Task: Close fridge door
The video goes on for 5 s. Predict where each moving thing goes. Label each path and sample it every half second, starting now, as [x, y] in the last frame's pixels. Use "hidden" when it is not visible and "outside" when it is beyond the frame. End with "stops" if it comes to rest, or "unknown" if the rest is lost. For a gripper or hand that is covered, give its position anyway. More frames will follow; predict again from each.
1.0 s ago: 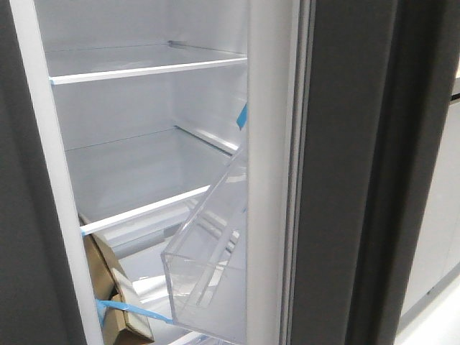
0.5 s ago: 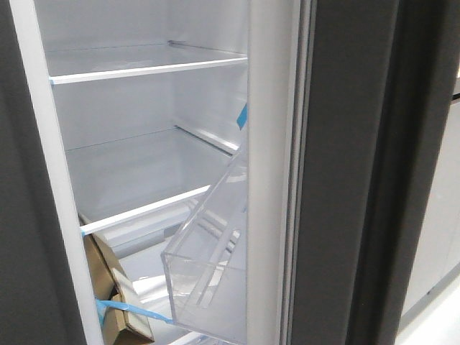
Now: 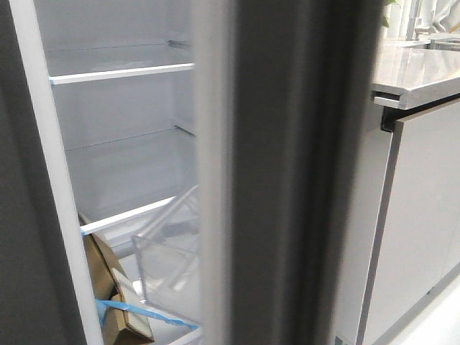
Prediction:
dark gray fridge door: [270, 175] [228, 167] [216, 166] [204, 165] stops

